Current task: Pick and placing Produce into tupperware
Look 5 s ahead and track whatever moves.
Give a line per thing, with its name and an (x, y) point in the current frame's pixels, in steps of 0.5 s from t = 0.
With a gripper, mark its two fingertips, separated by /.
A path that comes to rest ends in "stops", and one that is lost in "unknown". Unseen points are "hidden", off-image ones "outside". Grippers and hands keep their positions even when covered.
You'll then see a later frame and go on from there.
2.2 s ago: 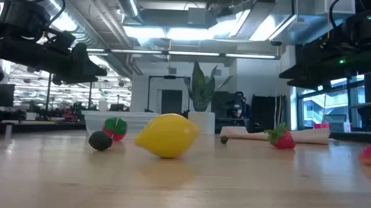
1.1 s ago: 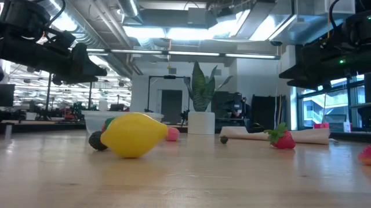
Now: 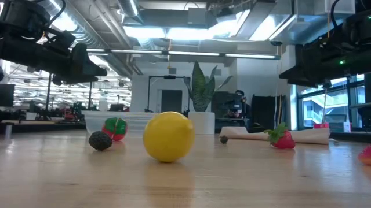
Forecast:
yellow lemon: (169, 136) (169, 137) (175, 138) (186, 139) (198, 140) (211, 141) (221, 141) (218, 140) (204, 140) (180, 140) (146, 141)
robot's left gripper: (98, 80)/(106, 75) (98, 80)/(106, 75) (98, 80)/(106, 75) (97, 80)/(105, 75) (98, 75)/(106, 69) (108, 55)/(110, 41) (108, 19)/(108, 8) (74, 45)/(64, 35) (44, 56)/(29, 47) outside outside

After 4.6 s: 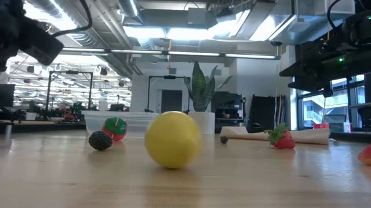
yellow lemon: (173, 140) (137, 141) (70, 141) (2, 142) hidden hidden hidden hidden hidden hidden hidden
small dark berry: hidden hidden hidden hidden hidden hidden hidden (128, 81) (134, 111) (138, 129) (137, 129)
robot's left gripper: outside outside outside outside outside outside (72, 88)/(72, 87) (127, 84)/(129, 84) (133, 110)/(136, 111) (133, 119)/(136, 120) (131, 120)/(138, 119)

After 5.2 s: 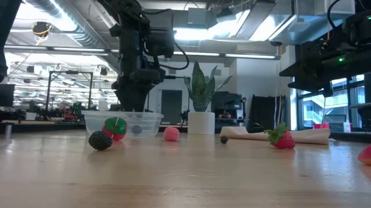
robot's left gripper: (130, 117)/(139, 117) (148, 93)/(158, 87) (122, 74)/(140, 70) (101, 75)/(130, 74) (98, 108)/(129, 105) (99, 134)/(130, 130) (97, 139)/(127, 139) (100, 137)/(128, 137) (104, 136)/(124, 137) (101, 135)/(117, 136) (99, 137)/(117, 138)

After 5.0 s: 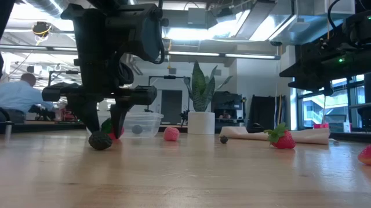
small dark berry: (137, 129) (137, 129) (137, 129) (137, 129) (137, 129) (137, 129) (137, 129) (137, 129) (137, 129) (137, 129) (146, 130)
red strawberry with green cap: (112, 129) (112, 129) (111, 129) (110, 118) (107, 100) (119, 64) (133, 63) (133, 82) (133, 96) (134, 109) (126, 122)
robot's left gripper: (99, 137)/(117, 138) (95, 136)/(123, 139) (99, 135)/(125, 138) (103, 135)/(122, 137) (99, 136)/(117, 137) (120, 66)/(136, 58) (130, 75)/(142, 72) (129, 93)/(142, 91) (127, 109)/(141, 109) (127, 109)/(141, 109) (130, 108)/(149, 107)

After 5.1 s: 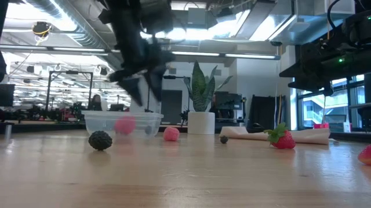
pink raspberry: (171, 134) (171, 134) (171, 134) (171, 134) (171, 134) (171, 134) (168, 134) (169, 126) (173, 88) (155, 74) (138, 106)
robot's left gripper: (142, 106)/(159, 102) (175, 64)/(174, 58) (191, 72)/(185, 69) (181, 110)/(171, 109) (185, 117)/(176, 117) (177, 128)/(169, 129) (173, 136)/(167, 136) (172, 132)/(168, 132) (178, 84)/(176, 83) (160, 71)/(158, 69) (136, 111)/(134, 110)

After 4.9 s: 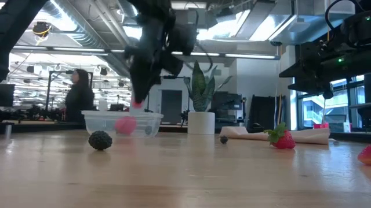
pink raspberry: (137, 103) (139, 116) (135, 131) stops
bumpy blackberry: (100, 140) (100, 140) (100, 140) (100, 140) (100, 140) (100, 140) (100, 140) (100, 140) (100, 140) (115, 116) (146, 68)
robot's left gripper: (140, 104)/(138, 103) (140, 114)/(138, 113) (134, 112)/(131, 112) (142, 99)/(134, 99) (158, 49)/(149, 41) (135, 82)/(117, 73) (125, 110)/(109, 105) (104, 141)/(85, 143) (99, 149)/(85, 150) (115, 126)/(109, 124) (145, 72)/(147, 71)

